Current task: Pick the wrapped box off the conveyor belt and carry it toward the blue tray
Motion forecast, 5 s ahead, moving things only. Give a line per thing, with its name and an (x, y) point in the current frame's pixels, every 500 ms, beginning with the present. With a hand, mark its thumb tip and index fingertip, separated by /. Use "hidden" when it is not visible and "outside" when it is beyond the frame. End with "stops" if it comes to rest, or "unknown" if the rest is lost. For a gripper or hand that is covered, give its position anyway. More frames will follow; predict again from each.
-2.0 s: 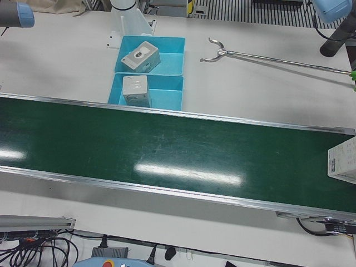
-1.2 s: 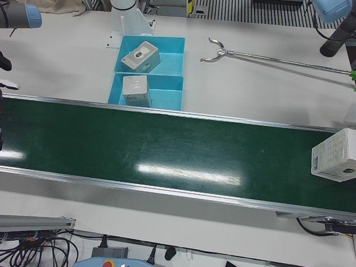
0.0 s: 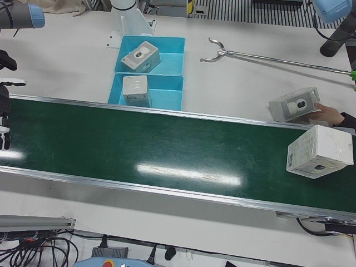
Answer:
white plastic-wrapped box: (319, 152) (308, 150) (297, 149) (287, 148) (276, 147) (265, 145) (254, 144) (243, 143) (232, 142) (222, 140) (211, 139)
white printed product box: (294, 105) (301, 102) (298, 103) (294, 103) (298, 101) (303, 99) (304, 97) (305, 96) (306, 92) (308, 89) (318, 87)
left robot hand: (26, 83)/(8, 131) (26, 82)/(9, 130) (24, 85)/(7, 128) (22, 88)/(5, 125) (15, 87)/(4, 121) (7, 85)/(2, 117) (14, 81)/(2, 123) (20, 78)/(1, 128) (16, 77)/(1, 126) (12, 77)/(0, 125) (11, 76)/(0, 124)
human hand on the right: (315, 105)/(303, 116) (314, 112)/(302, 122) (312, 107)/(300, 121) (310, 102)/(298, 120) (313, 102)/(296, 118) (317, 103)/(295, 115) (316, 103)/(300, 110) (315, 103)/(303, 106) (320, 100)/(301, 107) (324, 98)/(299, 107) (325, 101)/(303, 102)

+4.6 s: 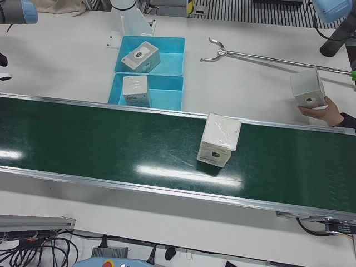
white plastic-wrapped box: (219, 140) (208, 139) (197, 138) (186, 136) (174, 135) (163, 134) (153, 133) (142, 132) (131, 130) (120, 129) (111, 128)
white printed product box: (308, 88) (321, 86) (325, 85) (316, 86) (307, 87) (305, 87) stops
left robot hand: (11, 77)/(0, 125) (10, 76)/(0, 124) (9, 75)/(0, 123) (8, 74)/(0, 122) (6, 73)/(0, 121) (6, 73)/(0, 121) (6, 73)/(0, 121) (7, 73)/(0, 121) (9, 74)/(1, 125) (13, 76)/(1, 131) (17, 80)/(4, 132)
human hand on the right: (325, 97)/(298, 107) (324, 102)/(304, 100) (324, 104)/(307, 97) (324, 100)/(304, 101) (325, 96)/(301, 104) (324, 96)/(300, 105) (324, 96)/(300, 105) stops

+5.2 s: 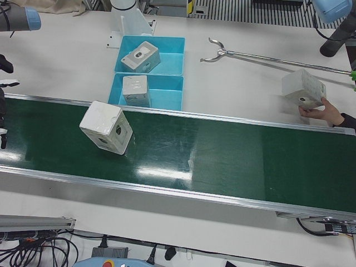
white plastic-wrapped box: (106, 127) (96, 126) (86, 125) (77, 124) (67, 123) (58, 122) (48, 121) (38, 119) (37, 114) (37, 107) (42, 97)
left robot hand: (19, 83)/(7, 132) (21, 87)/(8, 133) (21, 88)/(6, 135) (21, 88)/(5, 136) (22, 91)/(5, 136) (25, 90)/(8, 135) (30, 83)/(15, 136) (37, 88)/(22, 137) (37, 87)/(25, 128) (36, 84)/(27, 117) (39, 76)/(32, 103)

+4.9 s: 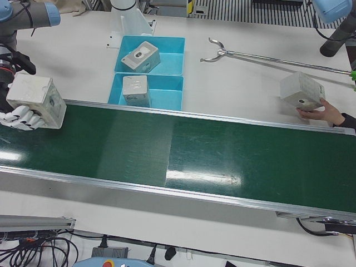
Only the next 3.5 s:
white plastic-wrapped box: (38, 102) (65, 69) (85, 63) (104, 64) (124, 64) (126, 71) (123, 79) (121, 84)
white wrapped product box: (137, 92) (137, 92) (139, 92) (141, 93) (144, 93) (145, 94) stops
left robot hand: (35, 81)/(28, 108) (62, 49)/(55, 76) (83, 42)/(77, 70) (102, 41)/(98, 72) (120, 40)/(120, 74) (115, 33)/(109, 68) (102, 24)/(90, 61) (94, 18)/(77, 56)
human hand on the right: (321, 98)/(296, 108) (320, 103)/(298, 108) (320, 104)/(299, 109) (320, 104)/(300, 110) (320, 105)/(302, 112) (323, 102)/(303, 110) (326, 98)/(303, 108) (328, 96)/(304, 106)

